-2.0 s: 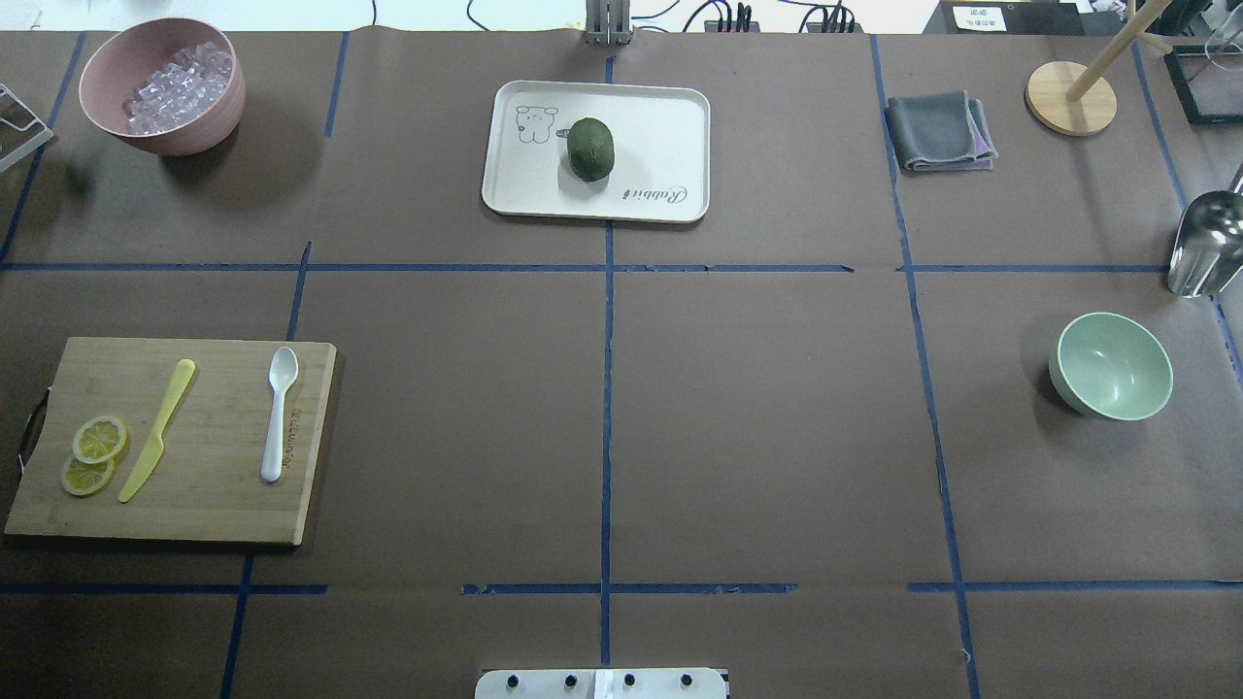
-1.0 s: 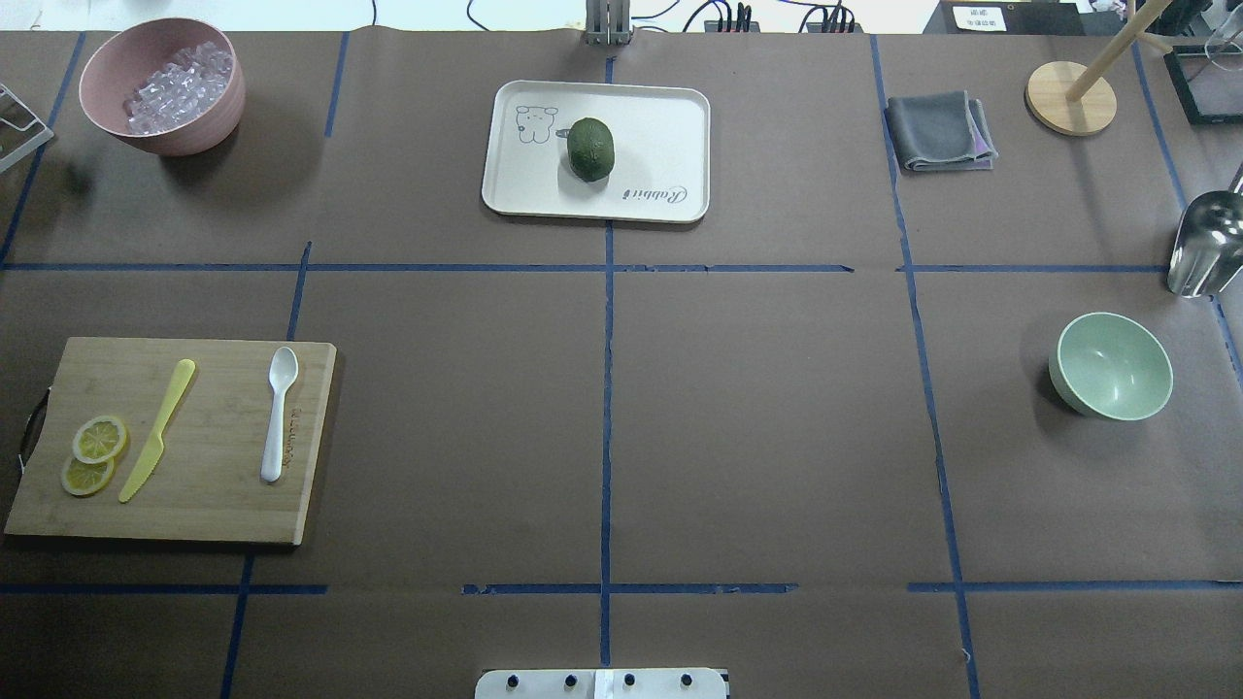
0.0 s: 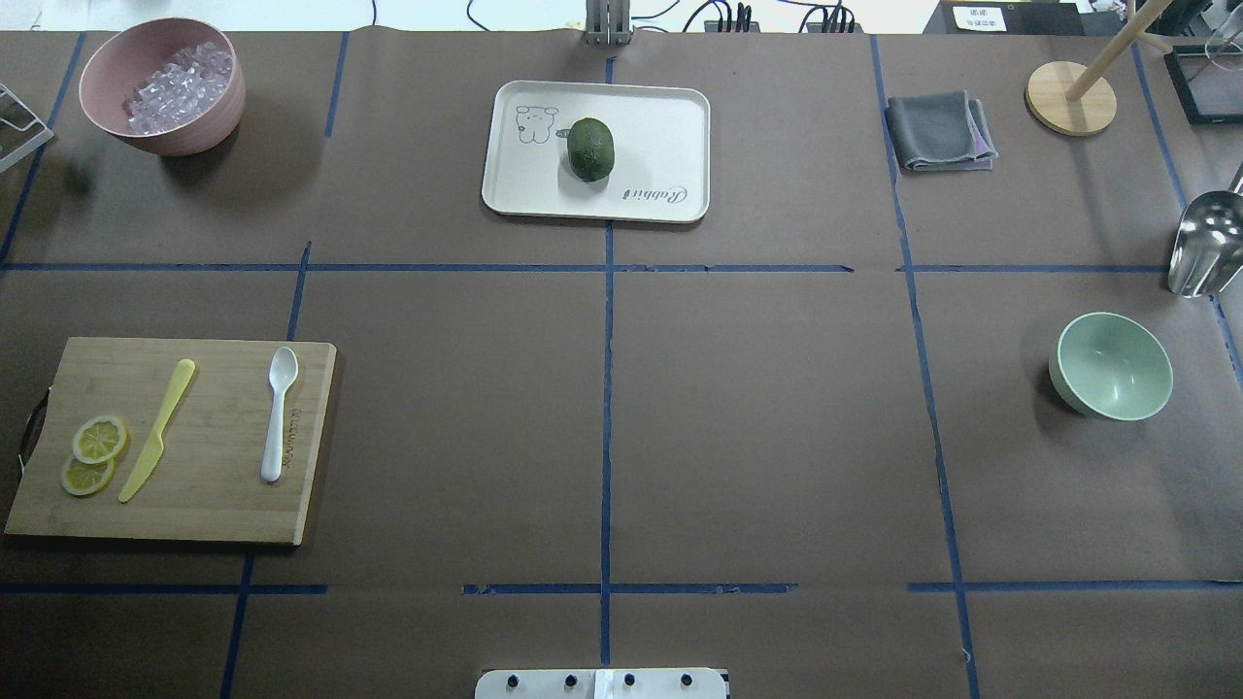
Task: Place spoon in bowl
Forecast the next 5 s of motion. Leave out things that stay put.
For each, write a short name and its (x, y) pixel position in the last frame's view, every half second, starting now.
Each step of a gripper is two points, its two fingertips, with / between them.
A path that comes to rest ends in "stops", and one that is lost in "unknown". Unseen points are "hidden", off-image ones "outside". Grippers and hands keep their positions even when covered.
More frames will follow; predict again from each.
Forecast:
light green bowl: (1111, 365) (1111, 365) (1111, 365) (1098, 354) (1069, 332) (1001, 298) (749, 303) (616, 371) (599, 386) (597, 394) (598, 398)
robot's right gripper: outside (1214, 318)/outside (1137, 359)/(1202, 360) (1133, 369)/(1180, 370) (1145, 368)/(1149, 368) (1039, 309)/(1042, 310) (794, 310)/(797, 311) (672, 385)/(675, 386) (652, 400)/(655, 400) (648, 402)/(656, 404) (624, 383)/(676, 394)

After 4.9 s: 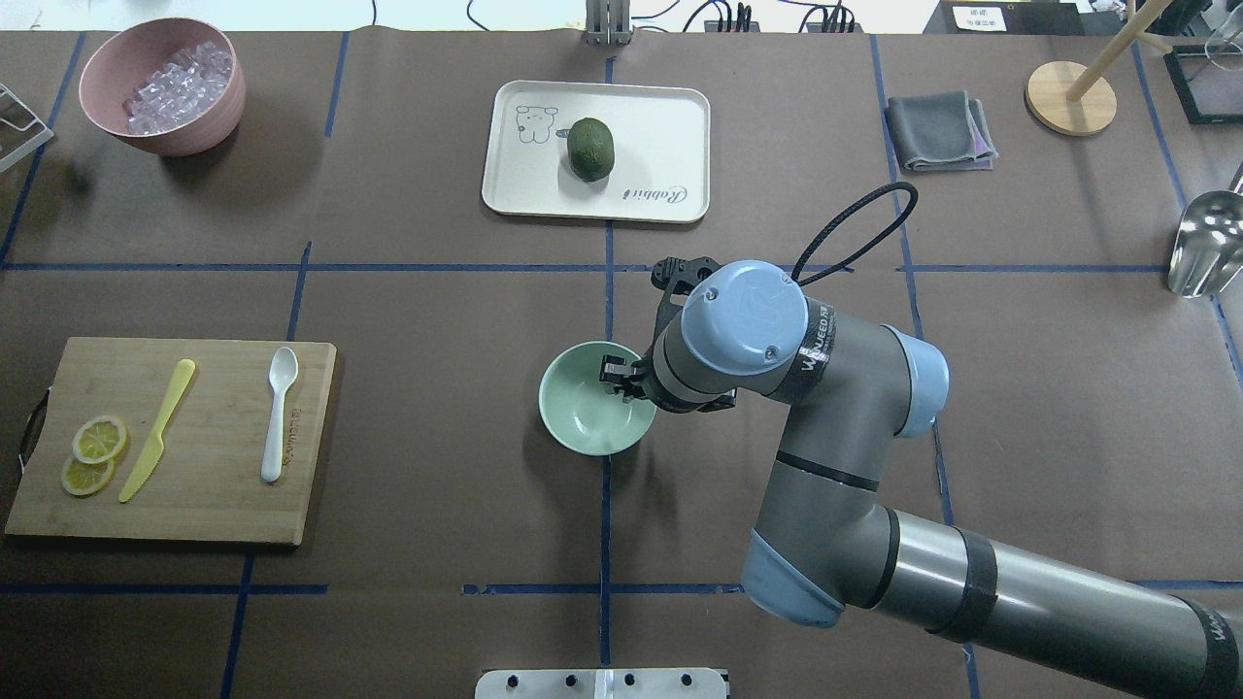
white plastic spoon: (278, 410) (278, 410) (278, 410) (278, 410) (278, 410) (278, 410) (278, 410) (278, 410) (278, 410) (278, 419) (329, 407)
robot's left gripper: outside outside outside/(63, 332) (149, 378)/(232, 375) (226, 397)/(300, 394) (241, 402)/(307, 400) (246, 404)/(304, 403) (252, 405)/(300, 404) (265, 406)/(292, 405) (276, 417)/(288, 417) (298, 412)/(311, 411)
robot's right gripper: (629, 391)/(669, 399) (670, 330)/(749, 345) (813, 272)/(899, 268) (972, 222)/(1057, 206) (1102, 209)/(1184, 184) (1133, 213)/(1215, 189) (1136, 212)/(1218, 189) (1136, 212)/(1218, 190) (1137, 211)/(1219, 189) (1139, 209)/(1221, 187) (1159, 213)/(1240, 194)

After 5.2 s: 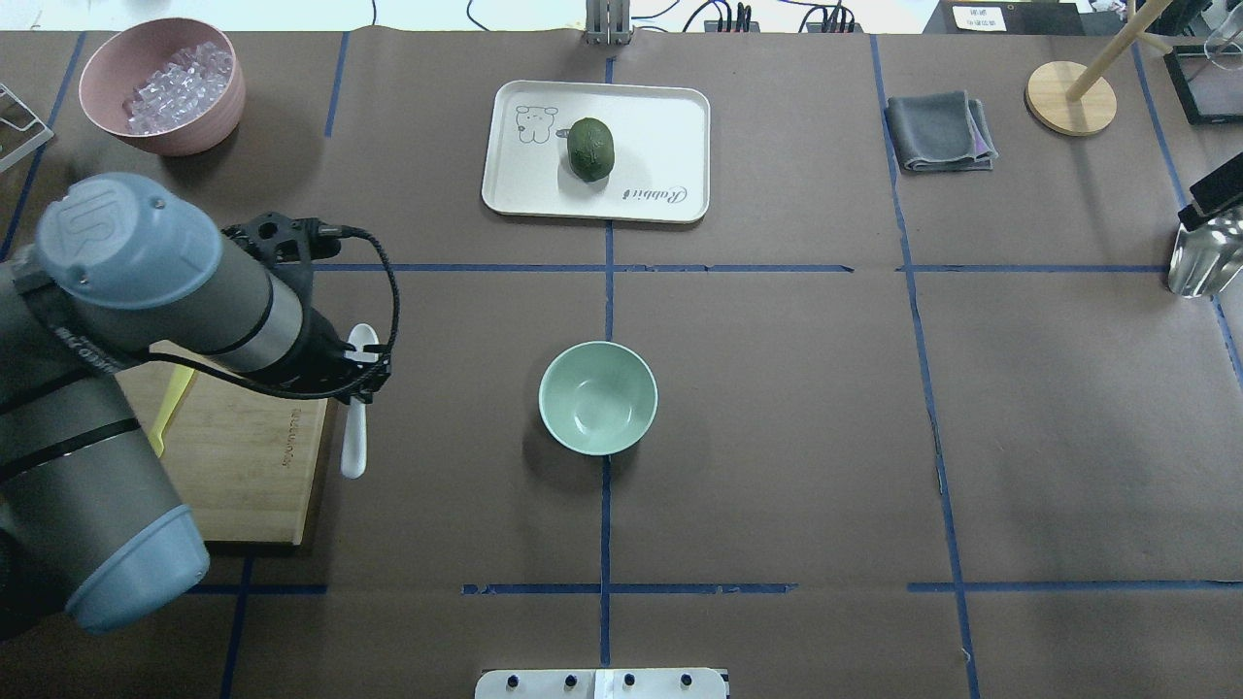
white plastic spoon: (357, 398) (456, 408) (554, 418) (604, 425) stops
robot's left gripper: (350, 396)/(363, 395) (535, 384)/(548, 382) (594, 409)/(606, 406) (594, 416)/(611, 413) (537, 399)/(614, 381) (368, 332)/(454, 323) (167, 268)/(253, 270) outside outside outside outside
robot's right gripper: (1186, 221)/outside outside outside outside outside outside outside outside outside outside outside

